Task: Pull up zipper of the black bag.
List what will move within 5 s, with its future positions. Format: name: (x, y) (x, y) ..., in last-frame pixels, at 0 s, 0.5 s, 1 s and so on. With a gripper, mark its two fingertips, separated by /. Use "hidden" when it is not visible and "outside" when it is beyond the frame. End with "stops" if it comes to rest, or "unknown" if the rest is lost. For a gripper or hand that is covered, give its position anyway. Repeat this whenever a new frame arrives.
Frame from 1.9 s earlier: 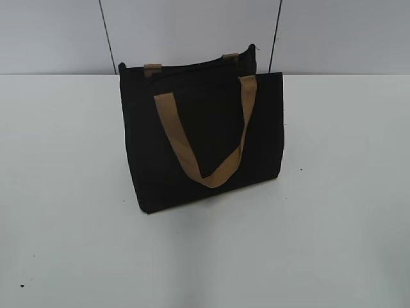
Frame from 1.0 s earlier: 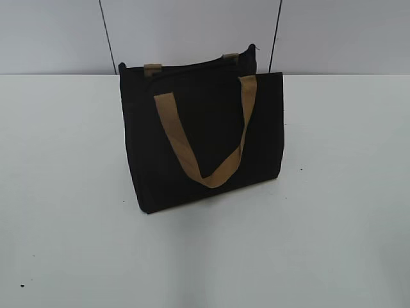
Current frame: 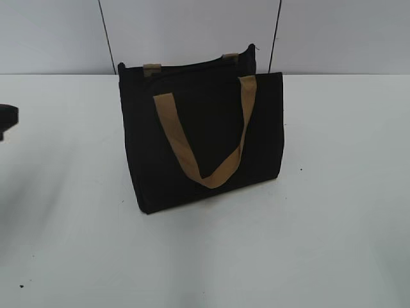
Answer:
metal zipper pull: hidden hidden hidden hidden hidden hidden hidden (119, 88) (114, 75) (121, 78) (123, 82)
robot's left gripper: outside/(26, 117) (40, 119)/(62, 127) (61, 90)/(74, 99) (107, 130)/(117, 142) (133, 151)/(139, 166) (136, 140)/(143, 155) (146, 140)/(149, 145) (128, 115)/(129, 116) (122, 103)/(123, 104) stops
robot's right gripper: outside outside outside outside outside outside outside outside (274, 8)/outside (143, 24)/(154, 11) (113, 71)/(133, 65)

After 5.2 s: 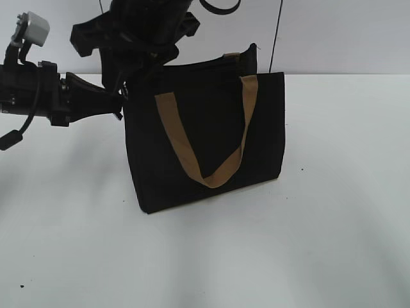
black tote bag with tan handles: (201, 130) (201, 130) (201, 130) (201, 130) (202, 130) (200, 129) (195, 127) (194, 125) (195, 122) (193, 122) (191, 123)
metal zipper pull: (123, 83) (126, 82) (127, 82) (129, 81) (134, 73) (136, 66) (136, 54) (138, 50) (147, 50) (167, 50) (204, 46)
robot's left gripper: (126, 103)/(126, 104) (127, 101)/(127, 102) (127, 100)/(128, 101) (127, 100)/(128, 101) (123, 110)/(124, 111) (111, 105)/(112, 106) (111, 102)/(112, 103) (113, 99)/(114, 100) (107, 113)/(108, 114) (91, 114)/(92, 115) (59, 119)/(60, 120)
robot's right gripper: (111, 89)/(132, 83) (115, 85)/(136, 80) (114, 95)/(134, 89) (126, 89)/(129, 88) (140, 86)/(140, 86) (139, 73)/(139, 73) (143, 56)/(143, 56) (151, 39)/(152, 39) (157, 46)/(157, 46) (176, 50)/(176, 51) (240, 34)/(240, 34)

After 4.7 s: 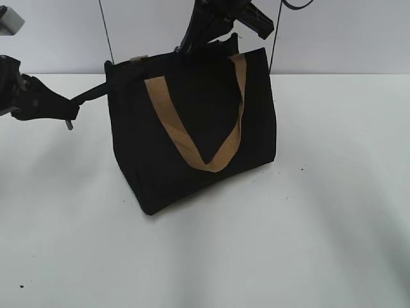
black tote bag with tan handles: (192, 123) (190, 124) (192, 131) stops
metal zipper pull: (179, 49) (224, 43) (232, 65) (232, 70) stops
robot's left gripper: (73, 114)/(74, 115) (63, 115)/(64, 116) (49, 111)/(62, 116) (9, 76)/(36, 81) outside outside outside stops
robot's right gripper: (193, 49)/(193, 49) (248, 33)/(248, 33) (262, 16)/(285, 21) outside (313, 11)/outside outside outside outside outside stops

